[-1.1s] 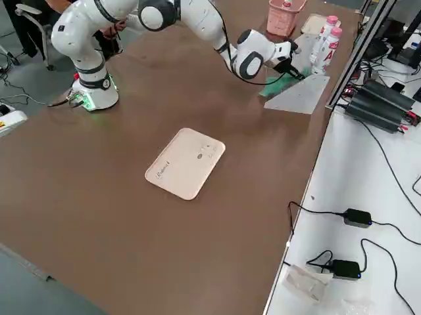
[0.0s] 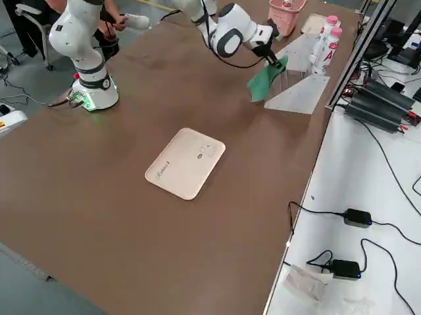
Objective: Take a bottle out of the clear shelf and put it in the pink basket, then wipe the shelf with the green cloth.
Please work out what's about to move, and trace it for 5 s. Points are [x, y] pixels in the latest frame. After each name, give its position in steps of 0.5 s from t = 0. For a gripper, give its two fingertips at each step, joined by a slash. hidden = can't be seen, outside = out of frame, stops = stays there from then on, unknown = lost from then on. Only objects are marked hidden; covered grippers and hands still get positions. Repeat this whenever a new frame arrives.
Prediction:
green cloth: [266, 79] [255, 73] [250, 81] [235, 90] [219, 100] [191, 125] [178, 148] [175, 156] [172, 163] [169, 169] [169, 172]
robot's right gripper: [280, 66]/[280, 66] [271, 63]/[271, 63] [262, 71]/[262, 71] [253, 59]/[253, 58] [229, 82]/[229, 81] [200, 104]/[200, 104] [185, 124]/[185, 124] [181, 133]/[181, 133] [175, 149]/[175, 148] [167, 169]/[167, 168] [166, 175]/[166, 175]

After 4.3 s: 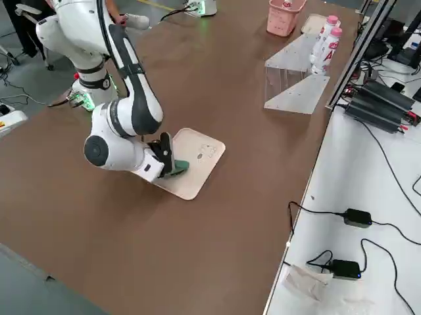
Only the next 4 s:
green cloth: [170, 167] [169, 170] [168, 173] stops
robot's right gripper: [170, 161]/[170, 161] [166, 174]/[166, 173] [165, 180]/[165, 177] [165, 189]/[164, 168] [171, 191]/[170, 167] [201, 159]/[206, 135] [211, 104]/[224, 85] [202, 39]/[218, 22] [213, 45]/[227, 30]

